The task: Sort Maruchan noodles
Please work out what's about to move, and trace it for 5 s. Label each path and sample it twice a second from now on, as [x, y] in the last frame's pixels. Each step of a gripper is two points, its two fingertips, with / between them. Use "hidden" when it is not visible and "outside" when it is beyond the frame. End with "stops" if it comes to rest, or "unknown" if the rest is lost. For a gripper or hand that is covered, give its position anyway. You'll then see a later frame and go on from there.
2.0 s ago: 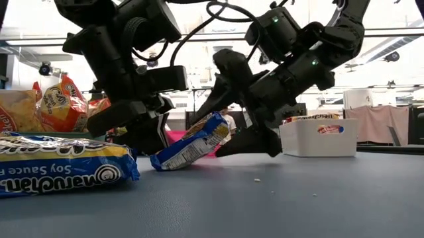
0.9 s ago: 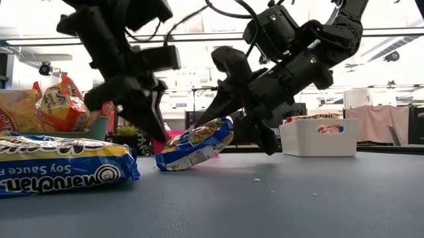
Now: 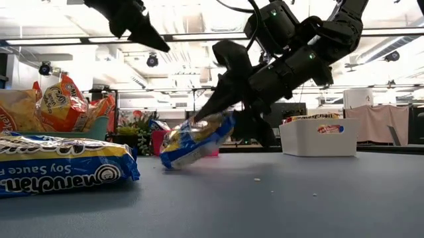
blue Maruchan ramen packet: [197, 140] [201, 128] [201, 81] [206, 76] [209, 105] [208, 124] [207, 127] [207, 127] [205, 128] [207, 120] [205, 108]
robot's left gripper: [169, 50]/[169, 50] [160, 44]/[160, 44] [153, 55]/[153, 55] [147, 51]/[147, 51] [144, 54]/[144, 54] [143, 57]/[143, 57] stops
robot's right gripper: [196, 121]/[205, 136] [197, 111]/[203, 121] [201, 69]/[205, 79] [201, 63]/[206, 67] [210, 99]/[216, 102] [203, 115]/[210, 117] [203, 118]/[214, 121] [200, 109]/[211, 112] [206, 112]/[207, 112] [207, 101]/[207, 101] [203, 84]/[203, 84]

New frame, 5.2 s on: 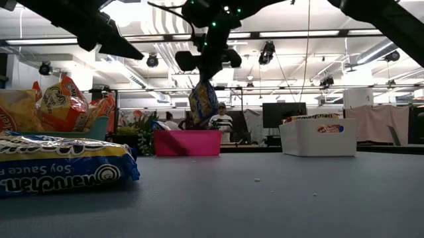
blue Maruchan ramen packet: [203, 104] [219, 103] [230, 89] [232, 89] [235, 89] [236, 89] [221, 90] [195, 99] [192, 115] [201, 126] [207, 132]
robot's left gripper: [142, 57]/[142, 57] [141, 59]/[141, 59] [160, 16]/[160, 14] [198, 31]/[203, 23] [226, 69]/[230, 66] [227, 75]/[229, 73] [226, 76]/[228, 74] [182, 87]/[187, 88] [189, 103]/[195, 103] [200, 113]/[206, 112] [206, 118]/[216, 118]
robot's right gripper: [204, 81]/[204, 81] [214, 82]/[214, 82] [226, 61]/[226, 61] [234, 55]/[234, 55] [235, 55]/[235, 55] [235, 55]/[235, 56] [235, 47]/[237, 54] [257, 40]/[264, 49] [264, 40]/[270, 48] stops

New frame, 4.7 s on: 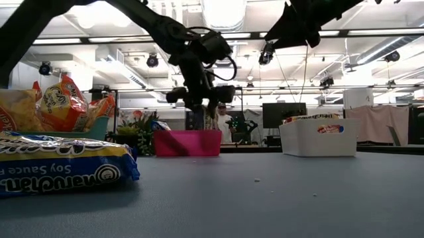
red Maruchan ramen packet: hidden hidden hidden hidden hidden hidden hidden [409, 131] [421, 149] [421, 149] [361, 144]
robot's left gripper: [204, 117]/[212, 117] [209, 117]/[222, 117] [207, 95]/[218, 98] [194, 62]/[200, 61] [181, 29]/[182, 23] [170, 36]/[177, 34] [168, 42]/[174, 42] [169, 42]/[175, 41] [179, 36]/[180, 30] [184, 49]/[185, 46] [186, 45]/[188, 41]
robot's right gripper: [264, 39]/[271, 47] [265, 40]/[271, 47] [265, 41]/[271, 48] [271, 43]/[274, 60] [344, 46]/[356, 73] outside outside [344, 84]/[344, 84] [395, 104]/[395, 104] outside [389, 121]/[389, 121]

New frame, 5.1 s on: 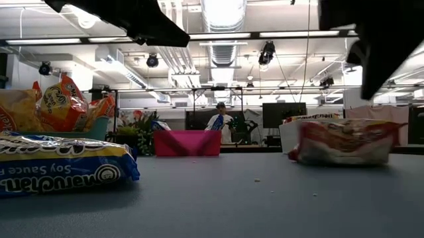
red Maruchan ramen packet: [346, 142] [343, 142] [321, 143] [289, 145] [288, 144] [285, 144] [277, 141] [276, 141] [281, 144] [285, 146] [286, 147]
robot's left gripper: [187, 44]/[188, 39] [214, 43]/[217, 38] [241, 56]/[248, 53] [247, 85]/[251, 84] [277, 93]/[277, 93] [273, 133]/[273, 133] [256, 135]/[256, 135] [247, 112]/[247, 112] [245, 103]/[245, 103] [223, 55]/[223, 55] [198, 37]/[198, 37]
robot's right gripper: [368, 101]/[368, 101] [382, 109]/[382, 109] [311, 115]/[311, 115] [306, 109]/[306, 109] [295, 111]/[295, 111] [295, 114]/[295, 114] [305, 117]/[307, 123] [291, 86]/[298, 110] [287, 54]/[290, 73] [275, 46]/[275, 58] [265, 80]/[259, 91]

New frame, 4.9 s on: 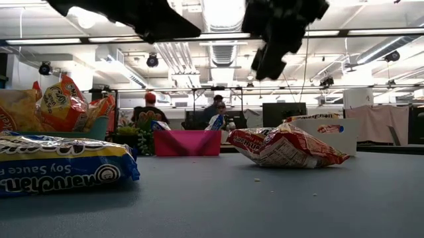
red Maruchan ramen packet: [286, 147] [286, 147] [286, 147] [286, 147] [289, 146] [286, 146] [280, 147] [276, 148] [274, 148] [266, 145] [263, 143]
robot's left gripper: [200, 33]/[200, 33] [197, 44]/[197, 44] [197, 44]/[197, 44] [202, 50]/[202, 50] [204, 50]/[204, 50] [205, 46]/[205, 46] [205, 44]/[205, 44] [233, 89]/[233, 89] [252, 139]/[252, 139] [239, 158]/[239, 158] [239, 158]/[239, 158]
robot's right gripper: [263, 66]/[258, 77] [260, 125]/[253, 131] [257, 116]/[252, 124] [259, 120]/[249, 134] [249, 137]/[245, 145] [246, 136]/[246, 136] [249, 93]/[249, 93] [305, 122]/[305, 122] [295, 119]/[304, 132] [281, 114]/[297, 137] [267, 120]/[282, 144]

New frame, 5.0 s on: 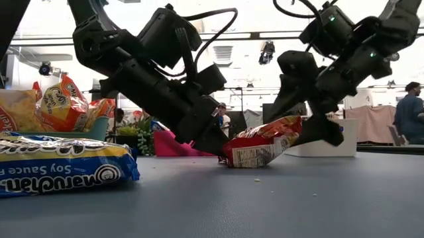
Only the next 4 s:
red Maruchan ramen packet: [263, 143] [262, 143] [260, 141] [259, 139] [272, 103] [296, 70] [314, 84] [319, 106] [319, 121]
robot's left gripper: [239, 158]/[239, 158] [239, 158]/[239, 158] [241, 143]/[241, 143] [225, 95]/[225, 95] [196, 31]/[196, 31] [193, 17]/[193, 17] [192, 21]/[192, 21] stops
robot's right gripper: [267, 120]/[282, 144] [245, 133]/[256, 153] [246, 126]/[252, 139] [247, 127]/[252, 139] [256, 96]/[259, 107] [297, 63]/[294, 67] [309, 79]/[303, 81] [313, 100]/[306, 101] [314, 116]/[307, 116]

